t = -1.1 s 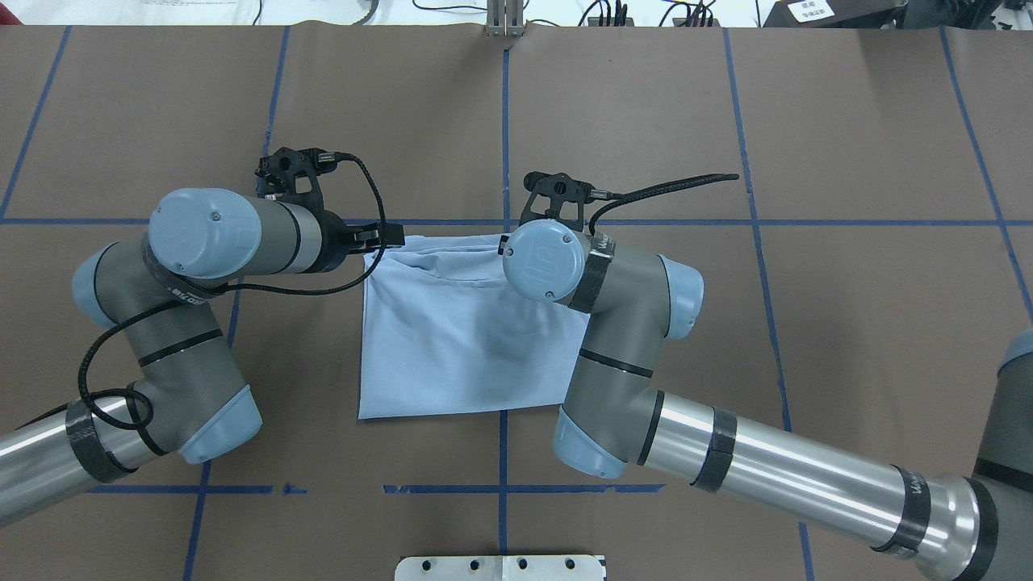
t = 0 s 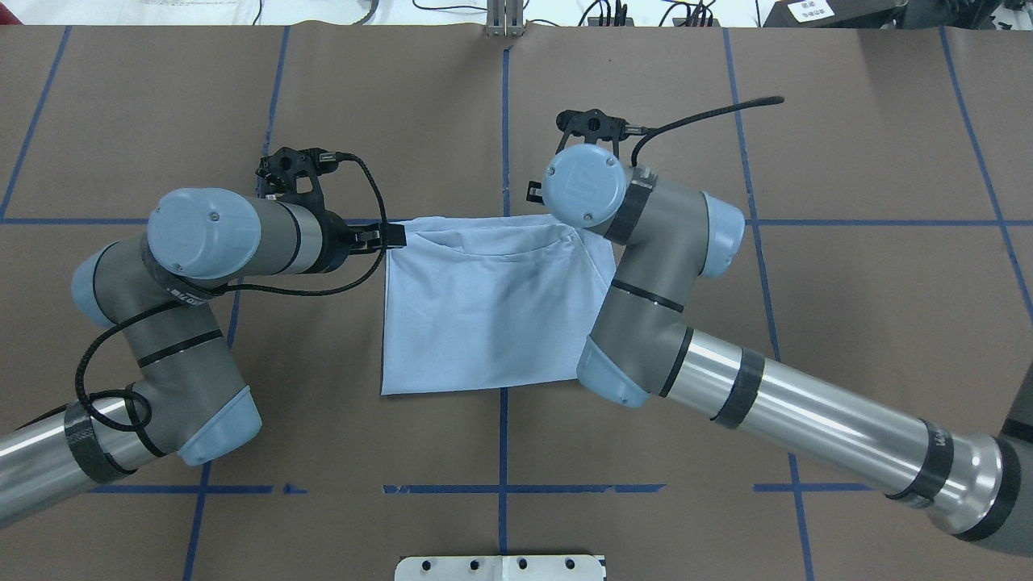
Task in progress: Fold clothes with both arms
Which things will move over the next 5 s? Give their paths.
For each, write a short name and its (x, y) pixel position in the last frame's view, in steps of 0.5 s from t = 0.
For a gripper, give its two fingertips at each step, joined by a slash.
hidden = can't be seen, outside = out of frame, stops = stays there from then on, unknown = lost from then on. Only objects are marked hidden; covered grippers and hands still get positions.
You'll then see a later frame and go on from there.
robot's left gripper: (344, 248)/(400, 240) (306, 247)/(367, 247) (125, 183)/(189, 207) outside outside outside outside outside stops
robot's right gripper: (565, 203)/(590, 207) (621, 166)/(682, 168) (846, 128)/(918, 114) outside outside outside outside stops

